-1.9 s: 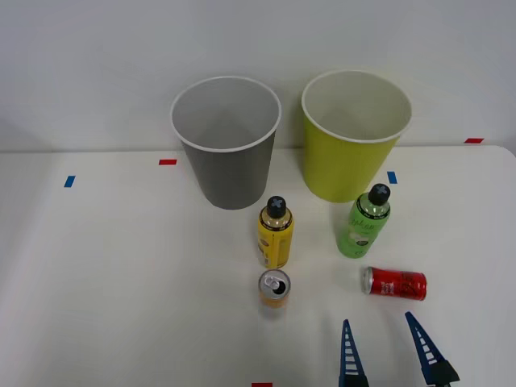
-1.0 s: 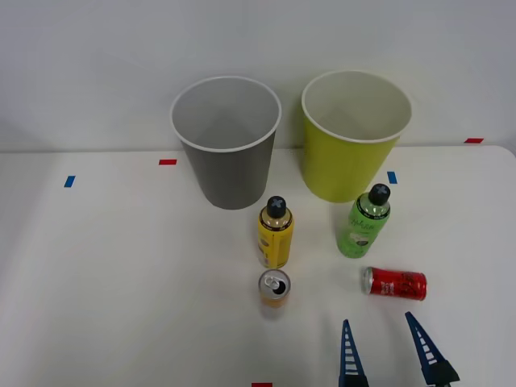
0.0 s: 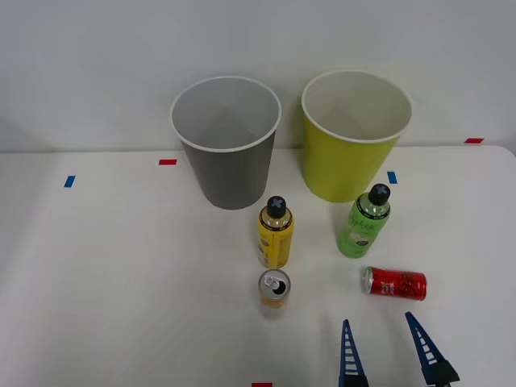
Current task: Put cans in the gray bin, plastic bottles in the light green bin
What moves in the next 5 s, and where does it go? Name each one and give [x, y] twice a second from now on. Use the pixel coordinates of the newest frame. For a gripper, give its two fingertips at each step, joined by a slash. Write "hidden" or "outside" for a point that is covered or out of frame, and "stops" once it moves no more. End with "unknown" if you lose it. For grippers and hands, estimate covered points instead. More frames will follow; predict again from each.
robot's right gripper: [349, 323]/[406, 316] [349, 323]/[406, 316] [348, 331]/[404, 325] [376, 287]/[435, 283] [406, 264]/[465, 266] [399, 259]/[456, 262] [403, 242]/[455, 258] [417, 253]/[457, 294] [416, 248]/[428, 303] [419, 264]/[425, 321] [408, 264]/[413, 317]

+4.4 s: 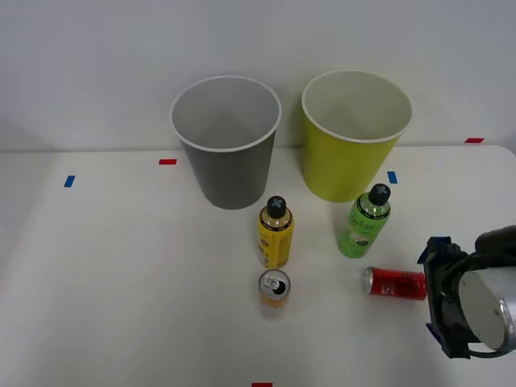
red soda can: [395, 284] [395, 284] [395, 284] [395, 284] [395, 284] [395, 284] [396, 283] [399, 280] [419, 269] [454, 250] [484, 228]
robot's right gripper: [422, 265]/[429, 322] [411, 263]/[416, 316] [394, 264]/[400, 314] [387, 260]/[392, 310] [387, 262]/[393, 311] [388, 261]/[396, 310] [390, 266]/[399, 303] [397, 279]/[397, 281] [412, 267]/[412, 268] [444, 256]/[444, 257] [493, 219]/[495, 220]

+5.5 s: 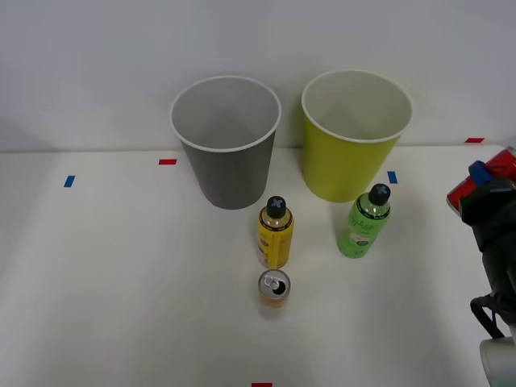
red soda can: [486, 182] [416, 131] [353, 93] [301, 74] [249, 56] hidden hidden hidden hidden hidden hidden
robot's right gripper: [488, 166]/[490, 167] [421, 105]/[422, 105] [326, 68]/[327, 69] [271, 48]/[272, 48] [228, 34]/[230, 34] [221, 51]/[222, 51] [207, 54]/[233, 48] [192, 51]/[241, 43] [195, 25]/[248, 20] [268, 51]/[314, 57] [342, 62]/[382, 80]

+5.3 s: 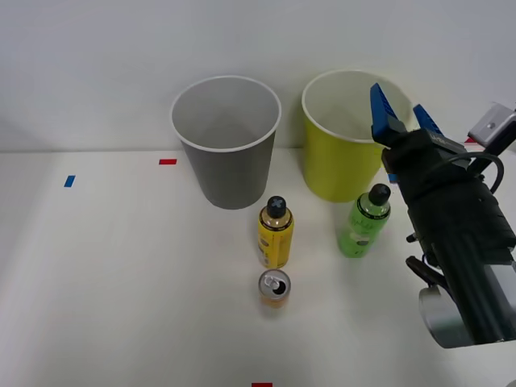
robot's right gripper: [376, 88]/[414, 106] [420, 124]/[450, 148] [431, 184]/[471, 199] [431, 231]/[471, 240] [420, 286]/[472, 289] [411, 325]/[471, 327] [404, 337]/[464, 339] [401, 344]/[462, 344] [393, 345]/[454, 347] stops

